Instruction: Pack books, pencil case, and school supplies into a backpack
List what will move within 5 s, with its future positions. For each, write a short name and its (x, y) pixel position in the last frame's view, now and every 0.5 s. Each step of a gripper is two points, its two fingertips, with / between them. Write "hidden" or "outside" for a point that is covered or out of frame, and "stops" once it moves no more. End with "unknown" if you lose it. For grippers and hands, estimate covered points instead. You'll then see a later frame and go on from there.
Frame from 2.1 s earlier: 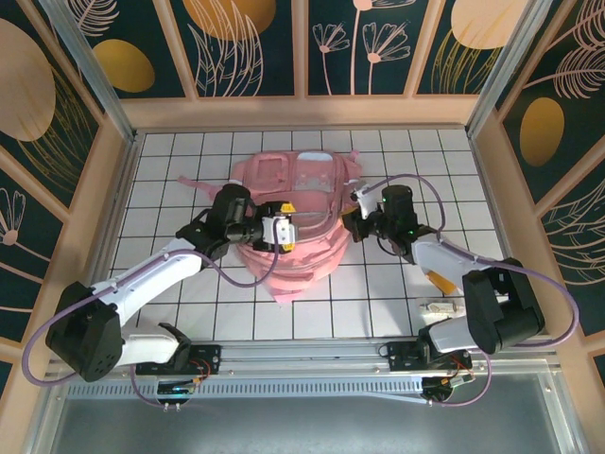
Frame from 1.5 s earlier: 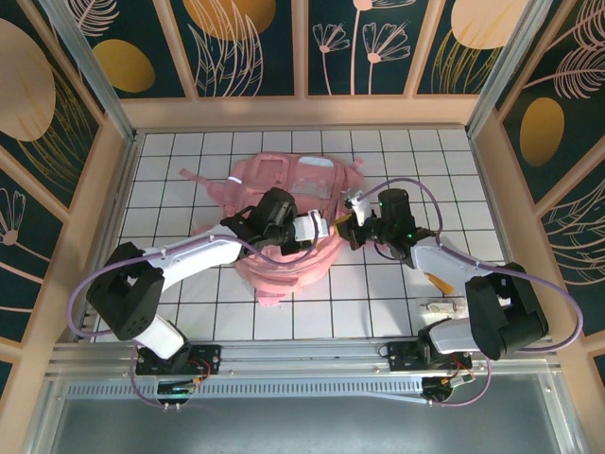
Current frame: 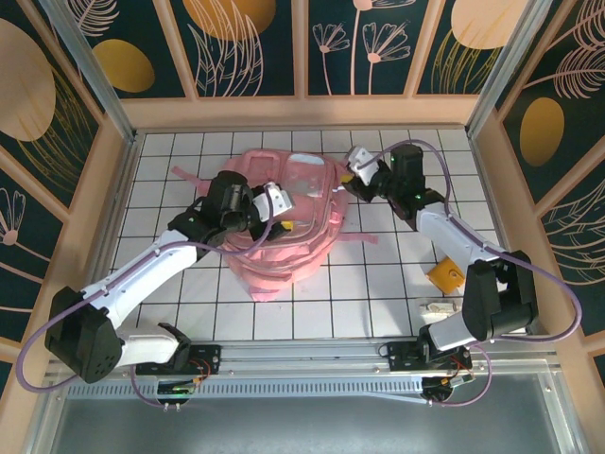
pink backpack: (282, 216) (281, 216) (281, 214) (281, 212) (282, 213) (284, 215) (285, 216) (288, 216) (299, 217) (299, 215) (304, 214)
robot's left gripper: (282, 200)/(292, 224) (272, 224)/(276, 243) (267, 230)/(267, 231) (270, 227)/(270, 227) (273, 229)/(273, 229) (276, 230)/(276, 230) (278, 231)/(278, 231) (281, 230)/(281, 230) (295, 226)/(295, 226) (289, 232)/(289, 232) (302, 223)/(302, 223)
robot's right gripper: (341, 178)/(347, 168) (323, 222)/(322, 211) (319, 223)/(318, 215) (318, 225)/(317, 212) (320, 223)/(320, 209) (318, 220)/(318, 206) (323, 225)/(322, 209) (319, 224)/(319, 224) (328, 230)/(328, 230) (315, 240)/(315, 239) (320, 231)/(325, 225)

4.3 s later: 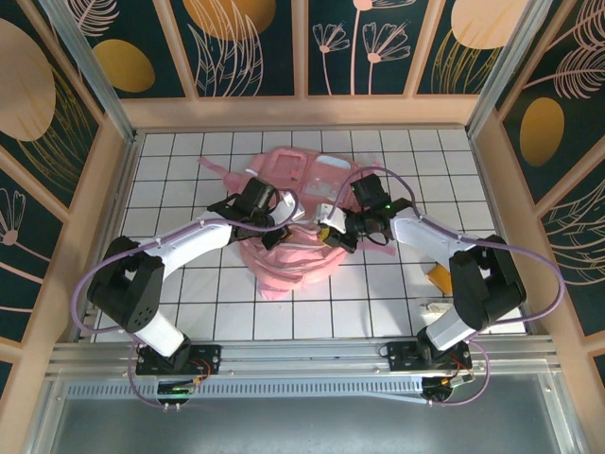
robot's left gripper: (291, 232)/(291, 232) (291, 231)/(291, 231) (309, 218)/(309, 218) (310, 219)/(310, 220) (309, 220)/(309, 220) (308, 220)/(308, 220) (323, 219)/(332, 232) (318, 223)/(330, 228) (322, 225)/(328, 228) (328, 229)/(329, 229) (291, 228)/(291, 229)
robot's right gripper: (318, 239)/(318, 239) (313, 245)/(315, 237) (340, 208)/(349, 209) (346, 202)/(351, 207) (337, 206)/(338, 208) (332, 207)/(332, 207) (327, 209)/(327, 209) (326, 210)/(326, 210) (327, 210)/(327, 211) (327, 211)/(327, 211) (336, 205)/(336, 206)

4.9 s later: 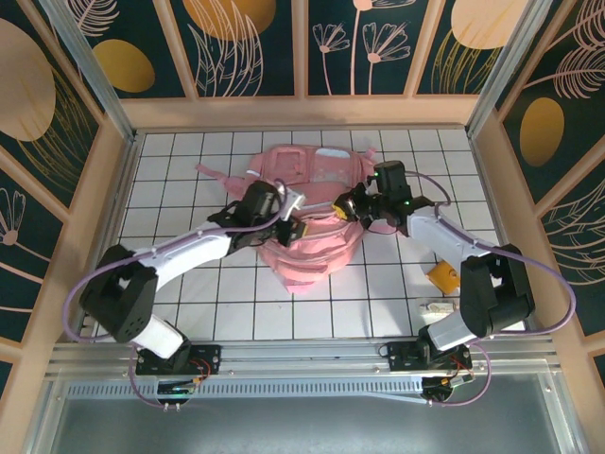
orange wallet: (446, 274) (446, 274) (446, 274) (446, 274) (446, 274) (446, 274) (446, 274) (446, 271) (445, 268) (397, 253) (316, 236)
robot's left gripper: (304, 227)/(304, 227) (248, 215)/(248, 215) (245, 191)/(259, 211) (274, 184)/(283, 215) (283, 185)/(283, 186) (283, 182)/(283, 183) (286, 189)/(287, 190) (285, 191)/(286, 191) (285, 190)/(285, 191) (283, 192)/(284, 192) (282, 182)/(283, 183)
robot's right gripper: (334, 206)/(334, 207) (334, 204)/(334, 204) (333, 198)/(334, 198) (330, 191)/(330, 191) (328, 187)/(333, 196) (399, 194)/(427, 216) (461, 255)/(475, 287) (440, 249)/(462, 275) (439, 254)/(457, 272) (382, 241)/(397, 247) (299, 226)/(314, 228)

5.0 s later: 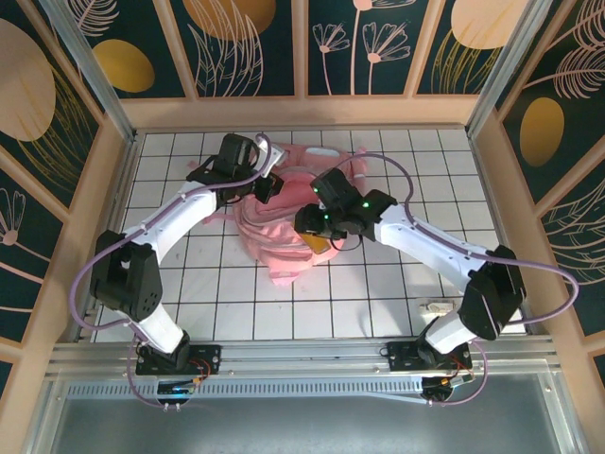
pink backpack: (297, 206) (300, 209) (303, 211) stops
orange wallet: (316, 236) (307, 205) (303, 196) stops
white stapler-like item: (442, 309) (442, 309) (442, 309) (442, 309) (442, 309) (442, 309) (442, 309) (442, 309) (433, 295) (421, 278) (409, 260)
robot's left gripper: (282, 182)/(283, 183) (286, 189)/(287, 190) (289, 192)/(290, 192) (289, 190)/(290, 190) (291, 193)/(292, 193) (292, 192)/(293, 192) (289, 190)/(289, 191) stops
robot's right gripper: (299, 227)/(315, 228) (296, 206)/(312, 202) (296, 207)/(308, 194) (290, 211)/(308, 184) (307, 205)/(323, 193) (305, 203)/(307, 203) (301, 201)/(313, 199) (437, 256)/(453, 290) (466, 276)/(468, 311) (455, 298)/(455, 320) (442, 273)/(444, 282)

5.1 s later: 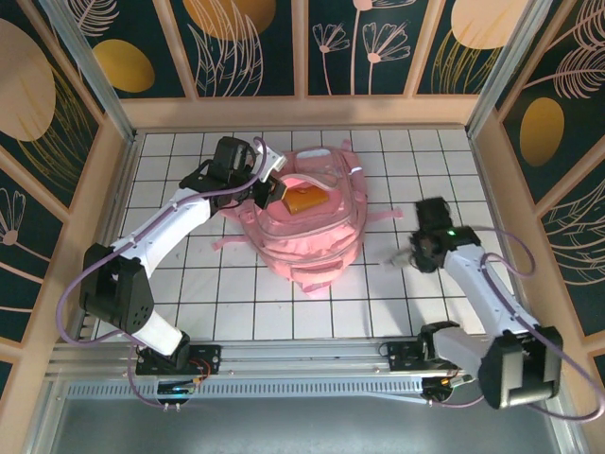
pink backpack: (303, 214) (303, 214) (300, 208) (303, 203) (310, 203) (315, 204) (318, 205) (318, 205) (317, 204) (312, 199) (308, 196)
orange wallet: (305, 199) (303, 197) (300, 190) (305, 188) (312, 191) (317, 193) (319, 195) (320, 198) (323, 201) hidden hidden
white stapler-like item: (406, 256) (324, 220) (300, 199) (305, 194) (310, 194) (311, 195) (308, 193) (303, 192) hidden hidden hidden
robot's left gripper: (285, 187)/(286, 187) (286, 186)/(287, 186) (288, 187)/(289, 187) (291, 181)/(292, 181) (306, 182)/(306, 182) (300, 179)/(301, 179) (300, 180)/(301, 180) (303, 174)/(312, 182) (259, 160)/(272, 183) (282, 208)/(290, 224) (285, 203)/(289, 227)
robot's right gripper: (416, 245)/(420, 254) (315, 199)/(320, 208) (308, 184)/(312, 195) (306, 166)/(319, 188) (326, 181)/(346, 202) (342, 184)/(347, 188) (323, 186)/(323, 186) (330, 181)/(337, 183) (365, 197)/(378, 206) (361, 188)/(361, 188) (372, 166)/(380, 171)

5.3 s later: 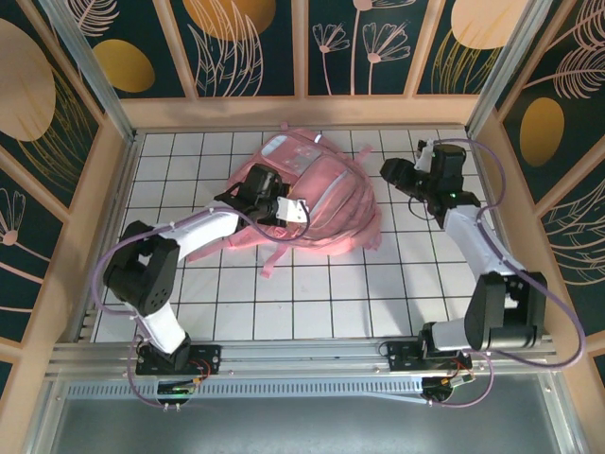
pink backpack: (306, 194) (306, 194) (306, 194) (308, 187) (313, 190) (318, 193) (322, 196) stops
robot's left gripper: (291, 193)/(288, 214) (294, 194)/(288, 217) (296, 200)/(291, 219) (301, 206)/(301, 206) (317, 198)/(317, 198) (322, 204)/(322, 204) (323, 205)/(323, 206) (321, 205)/(321, 205) (322, 208)/(322, 208) stops
robot's right gripper: (382, 168)/(393, 173) (385, 174)/(397, 179) (384, 180)/(396, 184) (360, 209)/(372, 213) (322, 228)/(334, 227) (321, 215)/(334, 214) (329, 212)/(340, 213) (321, 212)/(335, 212) (321, 212)/(335, 212) (327, 213)/(328, 213) (335, 214)/(335, 214)

